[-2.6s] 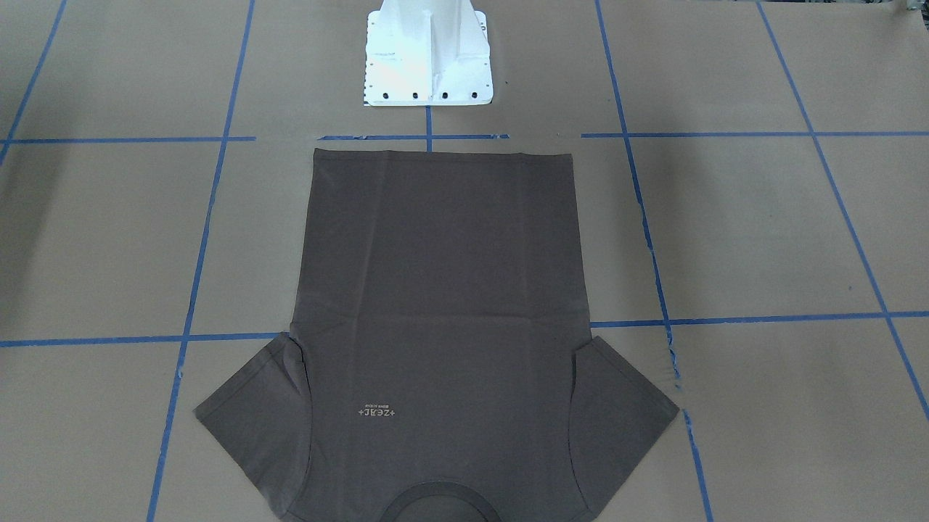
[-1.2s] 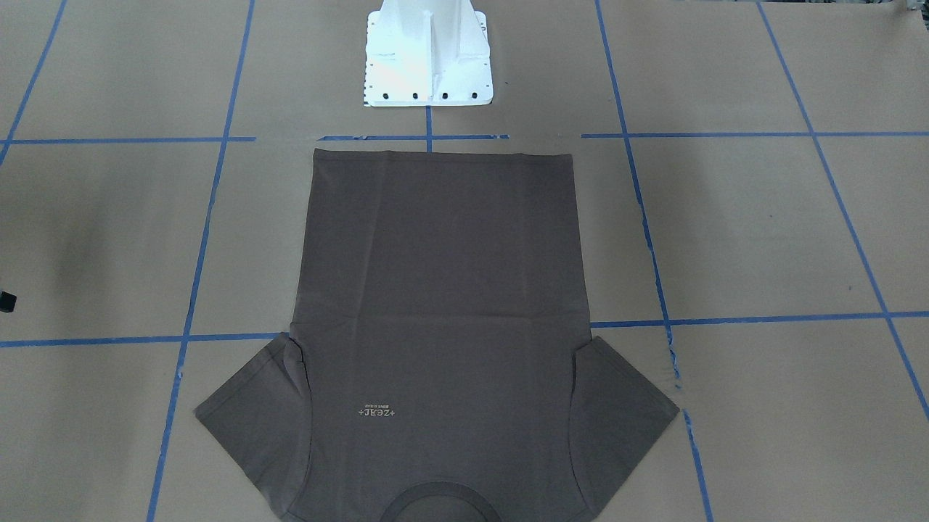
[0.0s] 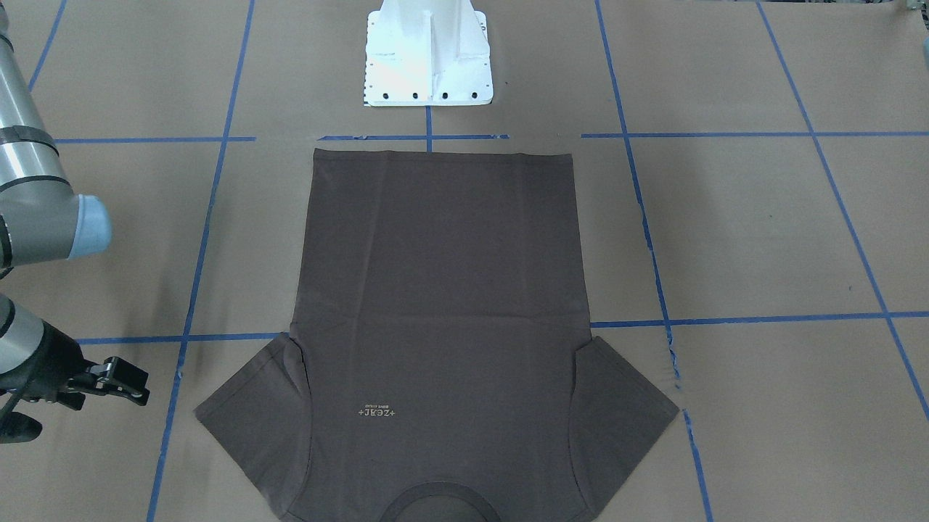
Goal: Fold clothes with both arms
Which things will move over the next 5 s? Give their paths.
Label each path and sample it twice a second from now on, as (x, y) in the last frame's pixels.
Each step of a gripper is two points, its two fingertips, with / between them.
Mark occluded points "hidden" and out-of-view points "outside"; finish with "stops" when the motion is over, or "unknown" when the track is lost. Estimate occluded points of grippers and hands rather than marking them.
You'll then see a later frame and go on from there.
robot's left gripper: outside outside outside outside/(928, 234) outside/(928, 234) outside/(928, 233) outside/(924, 228) outside/(921, 230) (855, 293)/(793, 280) (745, 378)/(686, 372) (722, 438)/(665, 438)
robot's right gripper: (173, 394)/(115, 398) (230, 403)/(173, 404) (227, 405)/(176, 404) (221, 408)/(188, 407) (218, 412)/(217, 412) (287, 415)/(286, 415) (354, 396)/(353, 397) (378, 391)/(339, 397) (349, 383)/(287, 381) (249, 333)/(183, 330) (229, 304)/(164, 303)

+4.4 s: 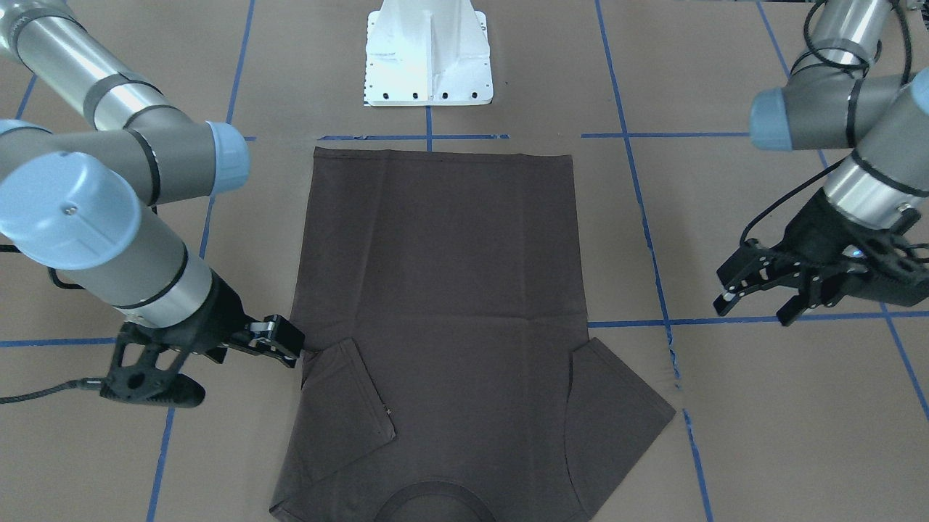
robot's left gripper: (757, 352)/(698, 343) (729, 435)/(672, 434) (699, 432)/(645, 435) (696, 427)/(645, 431) (686, 420)/(636, 423) (687, 418)/(638, 421) (683, 420)/(641, 423) (673, 423)/(649, 425) (674, 423)/(649, 425) (679, 422)/(646, 424) (690, 418)/(643, 421)
robot's right gripper: (268, 346)/(203, 343) (229, 305)/(164, 304) (231, 306)/(167, 305) (233, 308)/(170, 306) stops

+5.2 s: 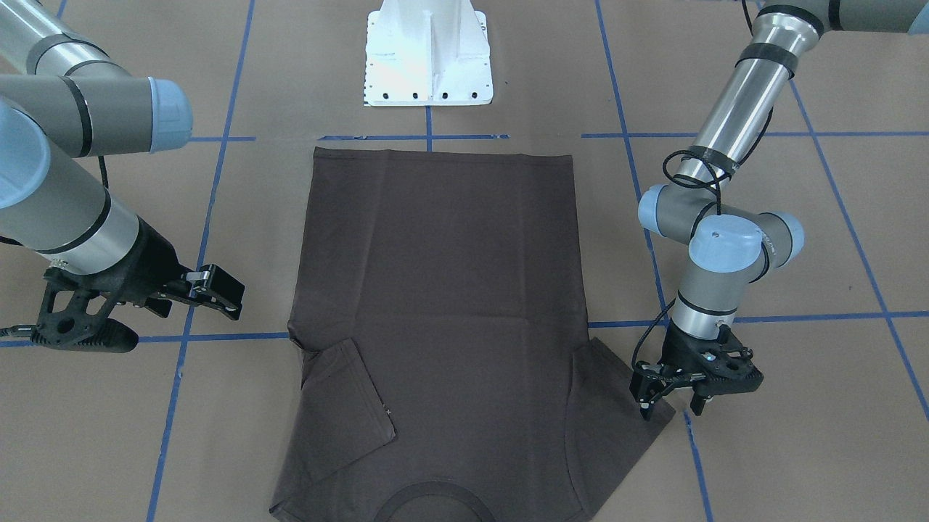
robot's left gripper: (691, 416)/(644, 420) (687, 417)/(643, 420) (676, 421)/(649, 423) (671, 421)/(649, 423) (664, 419)/(645, 420) (648, 417)/(647, 417) (615, 409)/(615, 409) (514, 403)/(513, 403) (493, 405)/(485, 407) (508, 385)/(461, 390) (556, 320)/(501, 312)
robot's right gripper: (236, 313)/(172, 311) (236, 314)/(172, 312) (238, 314)/(173, 313) (238, 315)/(173, 313) (238, 315)/(173, 313) (238, 315)/(173, 313) (238, 315)/(173, 313) (238, 315)/(173, 313) (237, 315)/(172, 313) (241, 309)/(177, 307) (264, 240)/(206, 238)

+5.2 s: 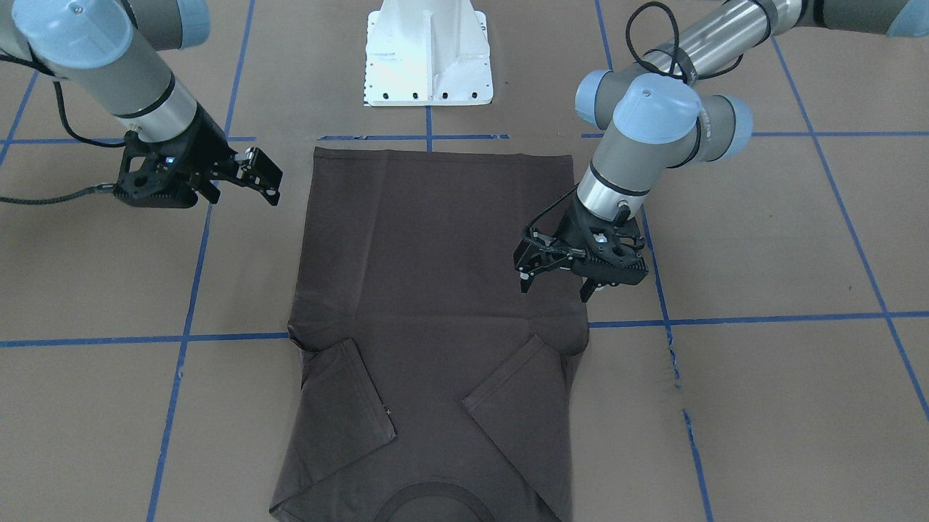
robot's left gripper: (575, 304)/(521, 295) (595, 282)/(541, 272) (596, 281)/(542, 272) (596, 280)/(542, 271) (597, 282)/(543, 272) (596, 282)/(542, 273) (600, 272)/(548, 267) (600, 201)/(558, 206) (577, 173)/(541, 187) (577, 168)/(542, 184) (582, 166)/(548, 182)
robot's right gripper: (275, 205)/(220, 203) (316, 156)/(270, 156) (335, 152)/(293, 150) (336, 158)/(298, 155) (330, 160)/(310, 158) (322, 159)/(320, 158) (324, 153)/(323, 153) (330, 143)/(329, 143) stops

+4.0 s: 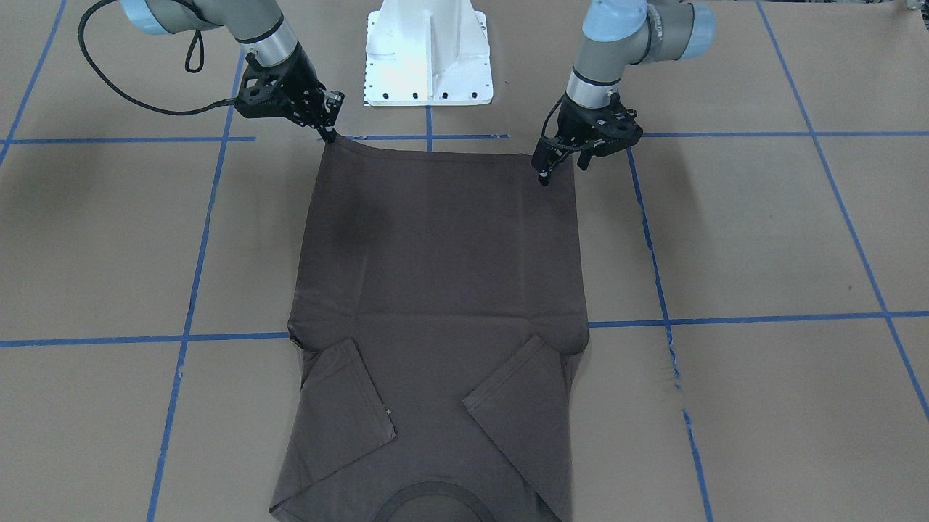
dark brown T-shirt: (436, 341) (436, 341) (436, 341) (436, 341) (435, 340) (435, 338) (434, 336) (434, 305) (434, 273) (434, 241) (435, 278)
robot's left gripper: (578, 174)/(542, 188) (577, 168)/(542, 184) (582, 166)/(548, 182) (580, 165)/(547, 180) (568, 170)/(553, 177) (559, 166)/(555, 168) (551, 153)/(550, 154) (520, 72)/(519, 72) (516, 24)/(515, 24) (537, 67)/(535, 67) (573, 138)/(571, 138)
robot's right gripper: (332, 141)/(331, 141) (333, 140)/(331, 140) (331, 141)/(330, 141) (330, 143)/(328, 143) (329, 143)/(328, 143) (329, 142)/(328, 142) (329, 133)/(328, 133) (310, 73)/(309, 73) (303, 46)/(302, 47) (287, 123)/(286, 123) (264, 212)/(263, 212)

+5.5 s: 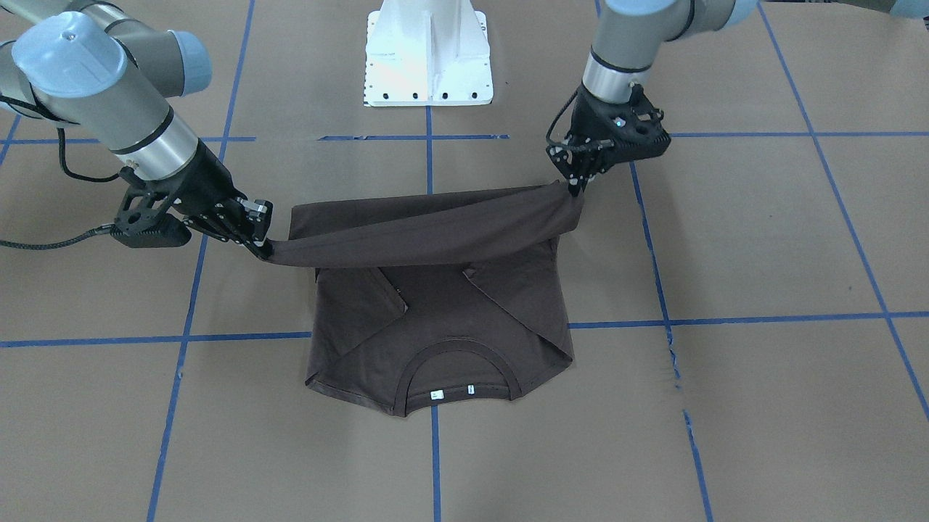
robot's left gripper: (585, 237)/(584, 237) (616, 316)/(615, 316) (613, 327)/(612, 327) (602, 327)/(601, 327) (611, 325)/(584, 331) (622, 317)/(571, 327) (616, 314)/(565, 323) stops
robot's right gripper: (269, 270)/(268, 270) (278, 315)/(277, 315) (286, 355)/(284, 355) (292, 375)/(290, 375) (305, 369)/(292, 368) (330, 334)/(280, 331) (314, 266)/(270, 266) (329, 253)/(295, 253) (324, 253)/(291, 253) (320, 254)/(290, 253) (310, 254)/(301, 254)

